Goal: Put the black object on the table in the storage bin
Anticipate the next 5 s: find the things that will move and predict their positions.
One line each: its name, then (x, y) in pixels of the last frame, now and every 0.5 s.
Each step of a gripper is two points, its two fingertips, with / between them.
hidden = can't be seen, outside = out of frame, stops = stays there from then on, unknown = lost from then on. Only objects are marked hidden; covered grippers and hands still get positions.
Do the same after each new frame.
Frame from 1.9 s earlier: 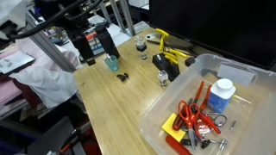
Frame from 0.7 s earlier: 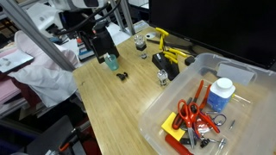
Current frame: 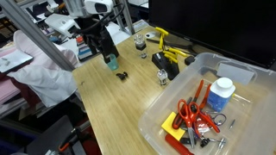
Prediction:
gripper: (108, 61)/(96, 55) (115, 66)/(102, 62) (124, 72)/(111, 70) (125, 72)/(111, 70) (130, 71)/(117, 69) (131, 73)/(119, 70) (130, 74)/(118, 72) (130, 77)/(118, 74) (131, 77)/(119, 74) (130, 76)/(119, 72) (131, 75)/(119, 70)

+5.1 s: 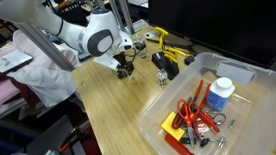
small black clip-like part: (122, 75) (122, 75) (122, 75) (122, 75) (122, 75) (122, 75) (122, 75) (122, 74) (123, 73) (117, 62) (122, 64)
gripper: (130, 74)/(119, 70) (126, 76)/(116, 70) (126, 76)/(116, 70) (129, 78)/(122, 70) (125, 78)/(120, 70) (126, 79)/(122, 70) (128, 81)/(124, 73) (127, 76)/(125, 73) (128, 75)/(126, 72) (123, 63)/(121, 60) (128, 63)/(127, 60)

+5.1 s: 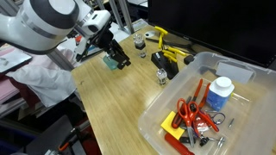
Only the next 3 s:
small black clip-like part: (122, 65) (125, 81) (124, 83) (136, 78) (159, 83) (172, 106) (182, 127)
gripper: (129, 64)/(128, 61) (134, 82)/(135, 76) (132, 84)/(133, 78) (138, 81)/(140, 75) (164, 85)/(168, 76) (176, 116)/(185, 108) (172, 137)/(185, 130)

